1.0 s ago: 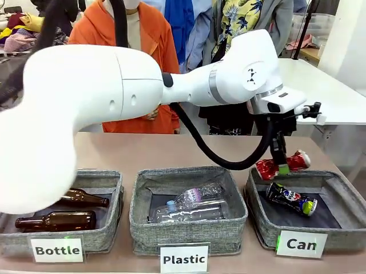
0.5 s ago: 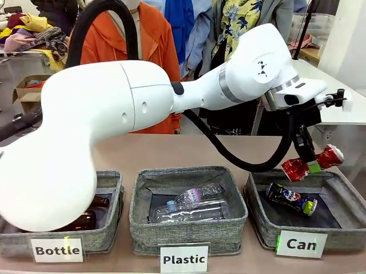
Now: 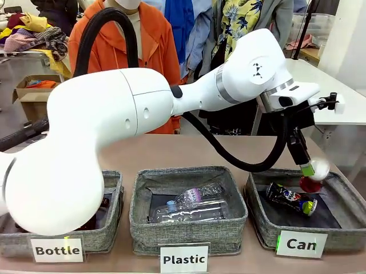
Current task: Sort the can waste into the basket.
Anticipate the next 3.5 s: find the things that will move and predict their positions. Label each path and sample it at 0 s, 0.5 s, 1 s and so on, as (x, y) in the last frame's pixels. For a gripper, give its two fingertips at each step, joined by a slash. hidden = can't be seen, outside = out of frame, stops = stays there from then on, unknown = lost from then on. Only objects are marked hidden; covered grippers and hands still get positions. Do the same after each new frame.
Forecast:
crushed red can: (314, 176) (313, 184) (312, 192) (311, 195) stops
robot's left gripper: (307, 172)/(307, 163) (305, 170)/(305, 156) (274, 149)/(275, 139) (217, 100)/(216, 98) (163, 79)/(154, 89) (93, 108)/(89, 130) (76, 126)/(75, 149) (82, 128)/(80, 151)
robot's right gripper: outside outside outside outside (296, 148)/(291, 134) (263, 144)/(259, 123) (264, 138)/(260, 115) (263, 139)/(259, 115)

